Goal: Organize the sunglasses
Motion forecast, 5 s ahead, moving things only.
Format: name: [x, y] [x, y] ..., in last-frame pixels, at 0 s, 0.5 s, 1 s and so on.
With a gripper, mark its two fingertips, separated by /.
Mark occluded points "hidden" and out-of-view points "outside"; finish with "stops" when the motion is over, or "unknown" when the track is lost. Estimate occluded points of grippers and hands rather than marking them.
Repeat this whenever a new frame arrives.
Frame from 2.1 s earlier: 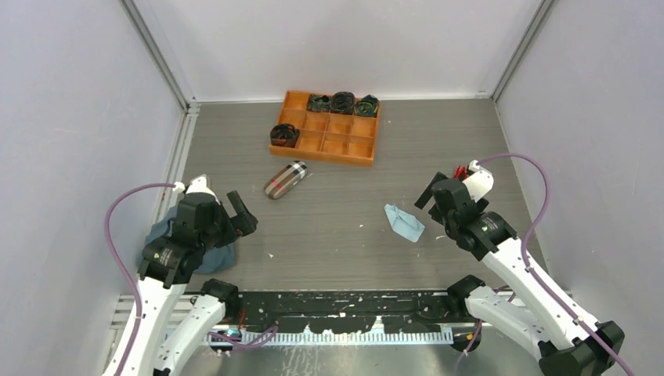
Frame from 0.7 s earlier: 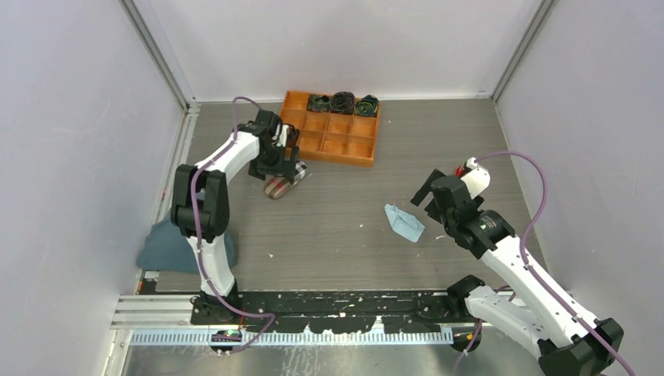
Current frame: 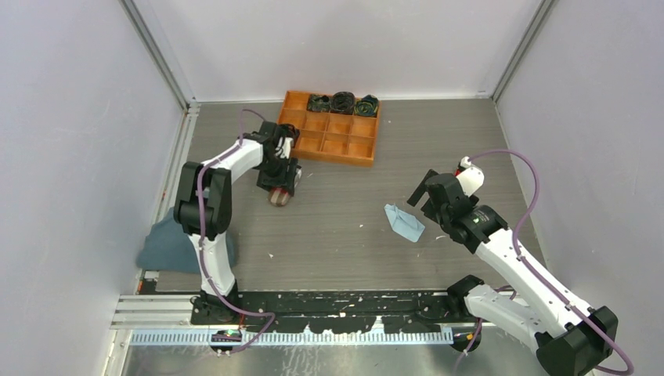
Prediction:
plaid glasses case: [285, 185] [304, 204] [322, 223] [327, 227] [327, 227] [326, 227] [327, 227] [339, 224] [334, 211] [331, 203] [332, 203]
robot's left gripper: [275, 192]/[292, 193] [297, 208]/[315, 214] [313, 231]/[341, 237] [280, 211]/[311, 207] [252, 225]/[280, 212] [253, 232]/[282, 219] [255, 231]/[284, 218] [273, 227]/[299, 217] [311, 208]/[323, 198] [319, 197]/[324, 187] [323, 192]/[325, 180]
robot's right gripper: [415, 196]/[442, 212] [414, 196]/[441, 212] [413, 198]/[440, 214] [375, 210]/[404, 219] [317, 212]/[348, 215] [315, 221]/[341, 223] [318, 223]/[339, 225] [335, 208]/[350, 213] [331, 197]/[335, 201] [330, 195]/[330, 200] [331, 197]/[330, 202]

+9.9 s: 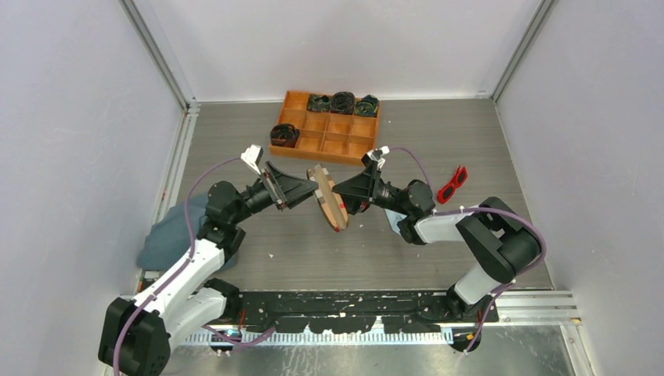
plaid glasses case: [328, 198] [327, 198] [326, 202] [321, 219] [324, 230] [335, 241] [335, 241] [327, 241] [325, 242] [320, 246] [316, 247]
robot's left gripper: [317, 188]/[317, 183] [316, 188]/[315, 184] [314, 190]/[314, 186] [314, 193]/[313, 190] [312, 185]/[312, 185] [307, 208]/[311, 206] [294, 248]/[309, 238] [287, 250]/[306, 238] [283, 249]/[305, 236] [280, 249]/[304, 234] [291, 238]/[321, 236]
robot's right gripper: [332, 188]/[325, 198] [331, 187]/[325, 197] [331, 187]/[324, 198] [339, 180]/[333, 191] [338, 191]/[336, 203] [340, 196]/[353, 204] [353, 234]/[371, 238] [329, 262]/[344, 262] [331, 240]/[350, 241] [312, 259]/[328, 258] [356, 221]/[375, 226]

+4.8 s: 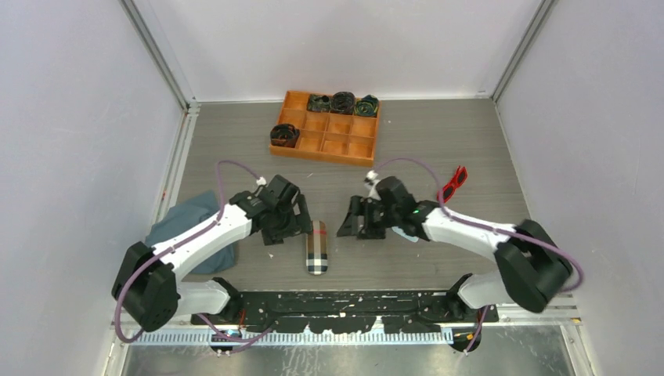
plaid glasses case: [316, 247] [316, 248] [316, 248] [322, 226] [337, 213] [345, 207] [347, 205] [344, 203] [341, 198] [337, 193] [335, 183]
robot's left gripper: [284, 241]/[312, 232] [300, 241]/[329, 245] [305, 246]/[323, 248] [312, 224]/[328, 219] [340, 215]/[345, 214] [349, 207]/[351, 205] [350, 205]/[351, 204] [348, 205]/[349, 203] [338, 198]/[337, 194] [335, 190]/[331, 186] [325, 174]/[321, 171]
robot's right gripper: [338, 234]/[356, 237] [362, 222]/[382, 229] [362, 223]/[382, 230] [359, 207]/[374, 218] [350, 176]/[350, 187] [356, 184]/[350, 188] [347, 195]/[344, 198] [346, 192]/[343, 195] [349, 187]/[340, 190] [352, 185]/[342, 188] [354, 183]/[351, 184]

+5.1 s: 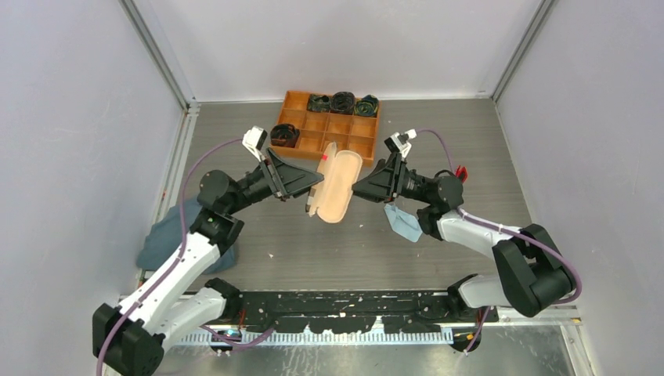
plaid glasses case: [334, 184] [327, 195] [330, 206] [332, 209] [335, 207] [350, 199] [350, 228] [349, 218] stops
robot's left gripper: [324, 178]/[323, 174] [317, 195]/[323, 190] [321, 210]/[327, 202] [323, 204]/[327, 196] [322, 204]/[327, 196] [295, 192]/[308, 180] [264, 212]/[286, 196] [256, 227]/[279, 211] [262, 232]/[285, 215] [276, 233]/[298, 219] [308, 221]/[337, 216]
robot's right gripper: [353, 185]/[347, 188] [352, 190]/[358, 192] [346, 206]/[355, 215] [339, 207]/[344, 213] [339, 207]/[340, 209] [363, 193]/[366, 193] [359, 214]/[362, 212] [345, 212]/[354, 202] [344, 211]/[355, 200] [396, 193]/[417, 191] [413, 208]/[432, 217]

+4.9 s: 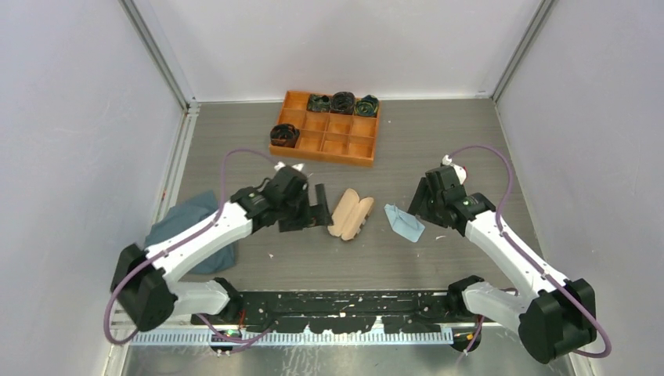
plaid glasses case: [351, 215] [351, 215] [348, 213] [335, 205] [322, 205] [310, 207] stops
light blue cleaning cloth: [404, 222] [404, 222] [404, 222] [404, 222] [404, 222] [399, 225] [378, 241] stops
robot's left gripper: [302, 226]/[331, 220] [313, 217]/[342, 214] [326, 211]/[341, 212] [326, 207]/[328, 207] [291, 203]/[294, 203] [277, 200]/[300, 199] [261, 213]/[285, 209] [297, 227]/[321, 227] [340, 244]/[361, 247] [343, 248]/[362, 249] [348, 250]/[363, 250]
robot's right gripper: [411, 210]/[430, 217] [402, 204]/[416, 208] [400, 207]/[416, 211] [404, 211]/[420, 216] [393, 206]/[408, 209] [397, 207]/[397, 207] [346, 234]/[357, 232] [388, 215]/[397, 217] [397, 230]/[407, 232] [397, 241]/[405, 243] [395, 241]/[402, 243]

